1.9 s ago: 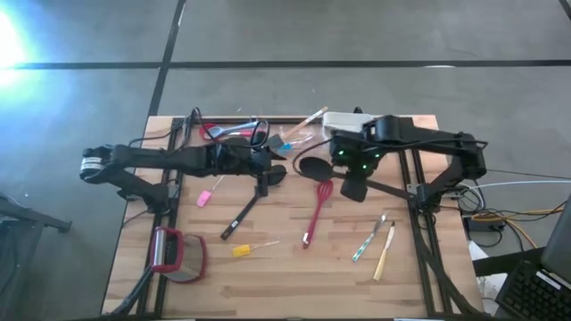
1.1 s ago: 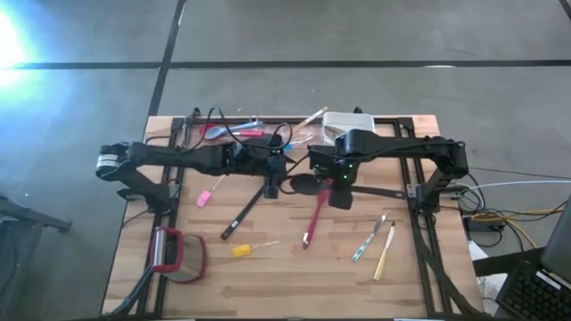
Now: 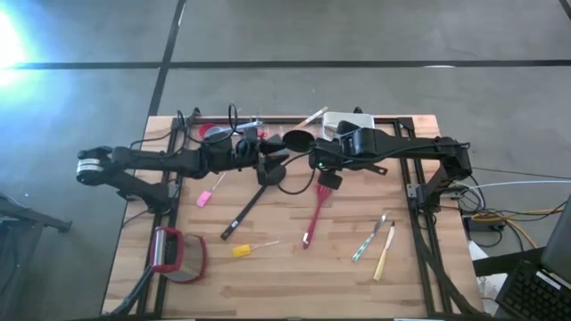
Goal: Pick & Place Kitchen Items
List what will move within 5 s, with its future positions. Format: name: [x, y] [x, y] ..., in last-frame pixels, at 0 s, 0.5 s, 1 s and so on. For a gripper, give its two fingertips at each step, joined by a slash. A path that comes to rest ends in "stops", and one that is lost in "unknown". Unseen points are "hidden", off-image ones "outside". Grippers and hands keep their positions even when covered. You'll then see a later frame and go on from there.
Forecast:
black serving spoon: [333, 153] [329, 150] [324, 151] [316, 156] [317, 158] [315, 158] [311, 156] [306, 154] [305, 155] [306, 157] [307, 162]
robot's left gripper: [286, 147]/[289, 155] [281, 138]/[286, 145] [282, 134]/[286, 142] [280, 127]/[285, 135] [283, 132]/[284, 132] [283, 130]/[283, 131] [281, 128]/[281, 128] [273, 125]/[273, 125] [273, 125]/[273, 125] [272, 126]/[276, 132] [272, 134]/[274, 145]
robot's right gripper: [330, 155]/[332, 152] [328, 149]/[330, 146] [323, 150]/[325, 146] [311, 158]/[312, 155] [311, 160]/[312, 157] [327, 170]/[332, 160] [338, 174]/[343, 164] [343, 176]/[346, 168] [344, 174]/[346, 170] [347, 177]/[349, 172] [356, 191]/[357, 187]

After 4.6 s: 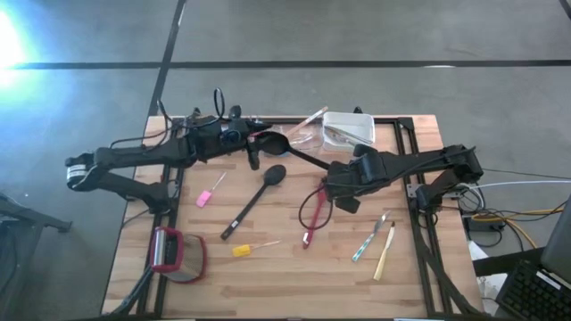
black serving spoon: [306, 157] [307, 163] [308, 170] [308, 174] [304, 169] [300, 165] [265, 134] [247, 124] [244, 119] [244, 128] [239, 130]
robot's left gripper: [272, 125]/[275, 133] [275, 143]/[276, 155] [300, 167]/[297, 178] [306, 164]/[304, 174] [306, 170]/[305, 173] [291, 160]/[290, 163] [254, 135]/[254, 138] [240, 129]/[240, 132] [236, 125]/[236, 127] [236, 133]/[237, 135] [234, 127]/[237, 134]
robot's right gripper: [348, 179]/[350, 174] [357, 193]/[358, 188] [357, 194]/[358, 189] [357, 194]/[358, 190] [358, 193]/[359, 189] [358, 192]/[362, 181] [364, 175]/[370, 166] [355, 177]/[359, 168] stops

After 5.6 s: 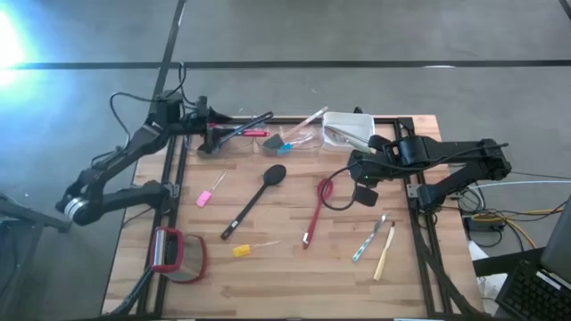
small pink spatula with clear handle: [210, 192] [210, 192] [210, 192] hidden hidden hidden hidden hidden hidden [286, 140] [292, 139]
robot's left gripper: [232, 119]/[234, 128] [232, 160]/[232, 170] [210, 182]/[214, 189] [202, 186]/[206, 193] [199, 190]/[203, 197] [201, 195]/[205, 201] [201, 198]/[203, 201] [207, 194]/[207, 195] [244, 176]/[244, 177] [280, 139]/[280, 140] [277, 135]/[277, 135]

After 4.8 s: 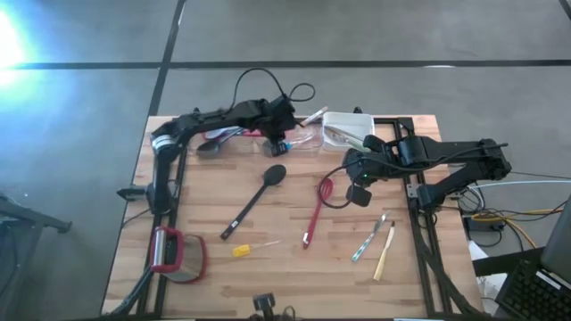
robot's left gripper: [280, 134]/[281, 135] [277, 136]/[278, 137] [278, 131]/[280, 139] [283, 110]/[286, 118] [277, 146]/[277, 155] [268, 184]/[268, 191] stops
robot's right gripper: [349, 174]/[350, 171] [349, 174]/[350, 171] [349, 174]/[350, 171] [349, 174]/[350, 171] [349, 174]/[351, 171] [355, 199]/[355, 197] [378, 245]/[377, 242] [373, 251]/[370, 243] [368, 252]/[364, 243] [362, 255]/[360, 250] [357, 255]/[357, 254]

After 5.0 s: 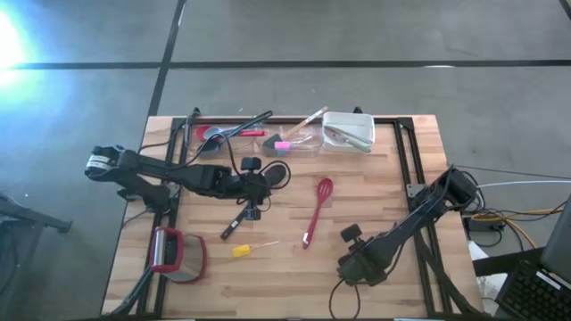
knife with blue patterned handle: hidden hidden hidden [381, 165] [360, 194] [355, 219] [351, 225] [341, 219] [328, 213] [325, 206] [326, 200]
robot's left gripper: [270, 186]/[271, 193] [270, 186]/[270, 193] [270, 185]/[270, 192] [279, 185]/[279, 192] [304, 181]/[303, 188] [316, 197]/[311, 203] [321, 212]/[314, 216] [327, 206]/[319, 212] [327, 208]/[319, 213] [323, 211]/[317, 215] [321, 213]/[320, 214]
robot's right gripper: [357, 255]/[357, 254] [356, 242]/[356, 241] [353, 206]/[353, 205] [371, 160]/[371, 159] [368, 195]/[368, 194] [372, 230]/[371, 229] [363, 226]/[362, 225] [355, 219]/[354, 217] [336, 212]/[335, 210] [328, 204]/[327, 203] [326, 202]/[325, 201]

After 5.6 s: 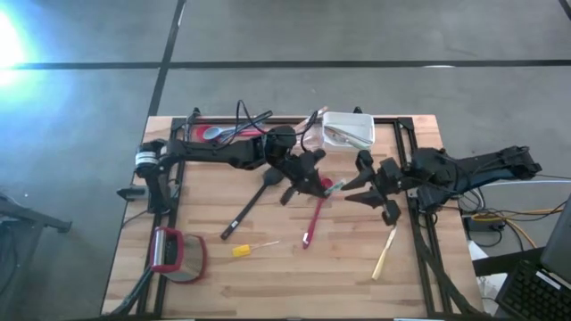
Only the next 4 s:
knife with blue patterned handle: [327, 192] [320, 186] [314, 181] [310, 178] [310, 178] [311, 179] [329, 174] [359, 166] [354, 141]
robot's left gripper: [328, 195]/[327, 196] [318, 176]/[318, 177] [305, 178]/[305, 179] [303, 179]/[303, 180] [305, 179]/[304, 180] [305, 179]/[305, 180] [306, 177]/[305, 181] [281, 149]/[282, 161] [275, 143]/[277, 155]
robot's right gripper: [345, 199]/[341, 191] [339, 198]/[338, 193] [337, 184]/[337, 179] [328, 184]/[330, 175] [324, 185]/[325, 176] [323, 181]/[323, 178] [324, 181]/[324, 179] [353, 165]/[354, 164] [367, 145]/[368, 144]

